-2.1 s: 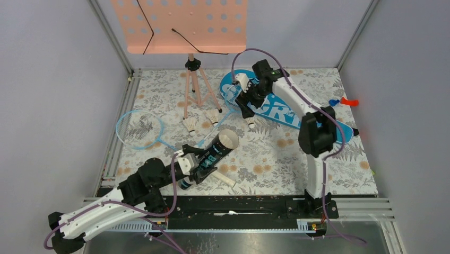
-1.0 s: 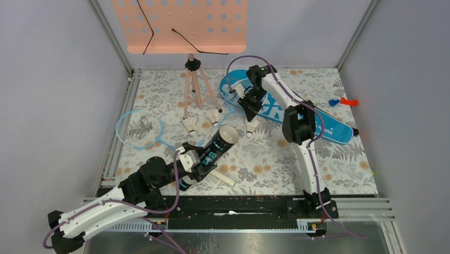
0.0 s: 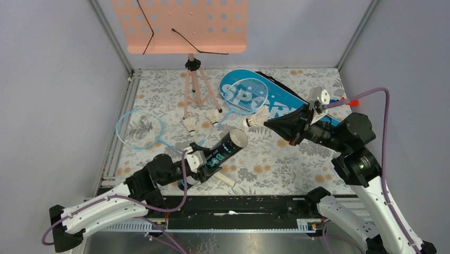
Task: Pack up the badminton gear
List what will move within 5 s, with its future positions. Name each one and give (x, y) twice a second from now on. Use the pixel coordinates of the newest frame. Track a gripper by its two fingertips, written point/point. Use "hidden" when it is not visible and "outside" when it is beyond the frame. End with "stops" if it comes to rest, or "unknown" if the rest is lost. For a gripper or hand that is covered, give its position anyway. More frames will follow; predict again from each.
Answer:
black shuttlecock tube: (214, 158) (218, 159) (220, 160) (221, 161) (222, 162) (222, 159) (216, 156) (208, 145) (215, 138) (217, 135) (228, 130)
white feather shuttlecock: (257, 119) (246, 142) hidden hidden hidden hidden hidden hidden hidden hidden hidden
robot's left gripper: (215, 152)/(222, 167) (218, 152)/(224, 168) (221, 155)/(225, 170) (222, 155)/(226, 171) (225, 157)/(228, 173) (223, 154)/(227, 170) (219, 151)/(224, 167) (206, 135)/(216, 145) (215, 127)/(226, 130) (218, 124)/(228, 126) (219, 125)/(234, 132)
robot's right gripper: (264, 121)/(264, 121) (256, 139)/(256, 139) (248, 140)/(248, 140) (245, 147)/(245, 147) (237, 152)/(237, 152) (231, 150)/(232, 149) (247, 144)/(258, 124) (244, 149)/(255, 128) (218, 154)/(227, 136) (209, 148)/(219, 133) (215, 144)/(226, 132)

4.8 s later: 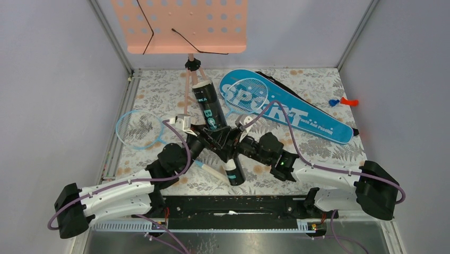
black shuttlecock tube: (219, 133) (245, 126) (246, 142) (241, 162) (241, 165) (241, 166) (241, 166) (239, 145) (239, 133) stops
white feather shuttlecock: (190, 126) (190, 126) (190, 126) (190, 126) (190, 127) (191, 129) (194, 134) (190, 122) (196, 96) (214, 104) (219, 107)
robot's left gripper: (219, 124)/(230, 127) (204, 131)/(220, 137) (170, 124)/(188, 118) (182, 117)/(195, 114) (183, 114)/(195, 113) (191, 123)/(203, 123) (195, 129)/(196, 129) (192, 119)/(192, 119) (190, 95)/(190, 95) (220, 106)/(220, 106) (226, 118)/(226, 118)
robot's right gripper: (211, 146)/(220, 133) (236, 133)/(249, 124) (240, 159)/(247, 142) (244, 179)/(242, 160) (245, 181)/(242, 162) (245, 181)/(242, 162) (245, 181)/(242, 162) (239, 162)/(241, 145) (235, 148)/(240, 131) stops

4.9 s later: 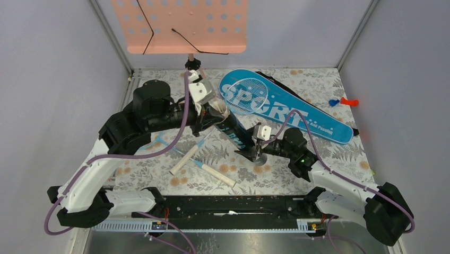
black shuttlecock tube: (238, 133) (241, 135) (243, 137) (244, 137) (245, 136) (248, 132) (257, 125) (259, 124) (259, 124) (257, 125) (255, 128)
white feather shuttlecock: (219, 107) hidden hidden hidden hidden (237, 113) (250, 102) (254, 100) (253, 102) (252, 104) (247, 105)
robot's left gripper: (224, 117)/(224, 117) (234, 122)/(234, 122) (242, 123)/(242, 123) (243, 126)/(244, 128) (229, 116)/(237, 129) (193, 105)/(213, 123) (195, 117)/(215, 120) (200, 114)/(217, 111) (206, 116)/(220, 113) (208, 116)/(216, 114) (206, 99)/(215, 99)
robot's right gripper: (234, 150)/(239, 133) (237, 151)/(242, 134) (238, 153)/(243, 136) (240, 154)/(244, 138) (240, 150)/(245, 133) (243, 143)/(251, 128) (249, 135)/(260, 121) (249, 136)/(260, 123) (249, 136)/(260, 123) (249, 138)/(259, 124) (247, 140)/(257, 126)

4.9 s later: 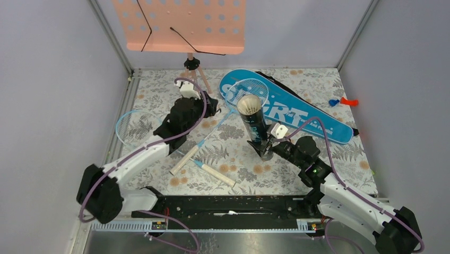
black shuttlecock tube: (256, 127) (251, 132) (248, 135) (248, 135) (248, 137) (244, 142) (243, 146) (245, 142) (252, 130) (259, 118) (263, 110)
white feather shuttlecock: hidden (206, 86) (230, 103) (236, 111) (236, 117) (229, 126) hidden hidden hidden hidden (281, 66)
robot's left gripper: (207, 101)/(216, 100) (198, 81)/(207, 85) (231, 100)/(237, 108) (230, 106)/(243, 123) (212, 100)/(229, 113) (207, 115)/(227, 124) (219, 129)/(238, 137) (223, 123)/(243, 132) (176, 107)/(194, 115) (221, 125)/(237, 138) (244, 125)/(257, 140)
robot's right gripper: (248, 140)/(257, 126) (244, 146)/(252, 131) (242, 150)/(248, 135) (242, 150)/(248, 134) (241, 152)/(247, 136) (240, 156)/(243, 139) (242, 163)/(244, 146) (240, 156)/(244, 139) (241, 144)/(248, 129) (244, 122)/(255, 115) (241, 119)/(252, 112)

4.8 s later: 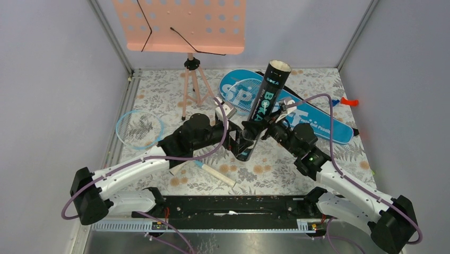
black shuttlecock tube: (263, 111) (263, 110) (250, 110) (205, 111) (177, 112) (187, 118) (195, 123) (197, 127) (228, 135) (247, 141) (255, 145)
white feather shuttlecock: (279, 67) (283, 65) (268, 67) (203, 75) (165, 80) (181, 89) (193, 97) (195, 102) (244, 116) (276, 128) (287, 135)
clear plastic tube lid: (279, 149) (279, 149) (279, 149) (279, 149) (279, 149) (279, 149) (279, 149) (277, 151) (280, 140) (294, 135) (292, 134)
robot's left gripper: (240, 127)/(253, 142) (247, 125)/(260, 139) (251, 130)/(259, 141) (204, 118)/(218, 125) (178, 122)/(193, 124) (194, 126)/(208, 134) (198, 128)/(212, 137) (200, 130)/(213, 140) (218, 139)/(227, 152) (232, 144)/(236, 159) (240, 146)/(242, 161)
robot's right gripper: (243, 121)/(254, 115) (241, 119)/(250, 113) (242, 127)/(254, 117) (272, 136)/(291, 132) (291, 139)/(313, 144) (275, 151)/(287, 153) (277, 156)/(284, 157) (276, 157)/(276, 157) (275, 138)/(275, 138) (292, 139)/(292, 139) (284, 134)/(284, 134)

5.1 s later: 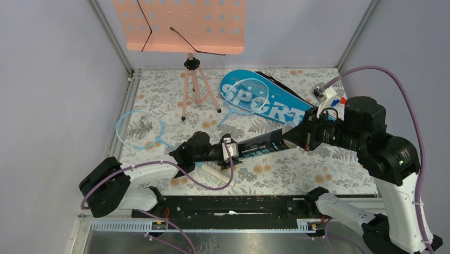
black shuttlecock tube: (257, 147) (257, 148) (257, 149) (256, 149) (255, 149) (253, 148) (251, 147) (250, 142) (253, 126) (251, 121) (246, 120)
clear plastic tube lid: (290, 134) (288, 140) (286, 142) (283, 142) (282, 141) hidden hidden hidden (279, 97) (283, 89) (270, 79)
robot's left gripper: (240, 146)/(242, 161) (242, 147)/(243, 162) (242, 149)/(243, 164) (243, 149)/(244, 165) (243, 151)/(244, 167) (241, 154)/(242, 169) (240, 155)/(241, 169) (241, 150)/(243, 165) (245, 135)/(250, 149) (235, 137)/(242, 148) (230, 140)/(240, 147)
robot's right gripper: (283, 134)/(283, 134) (282, 141)/(282, 141) (279, 143)/(279, 143) (276, 142)/(281, 139) (275, 141)/(288, 134) (270, 139)/(283, 132) (260, 135)/(273, 126) (262, 126)/(279, 117) (277, 100)/(298, 93) (315, 99)/(341, 105) (301, 115)/(325, 122)

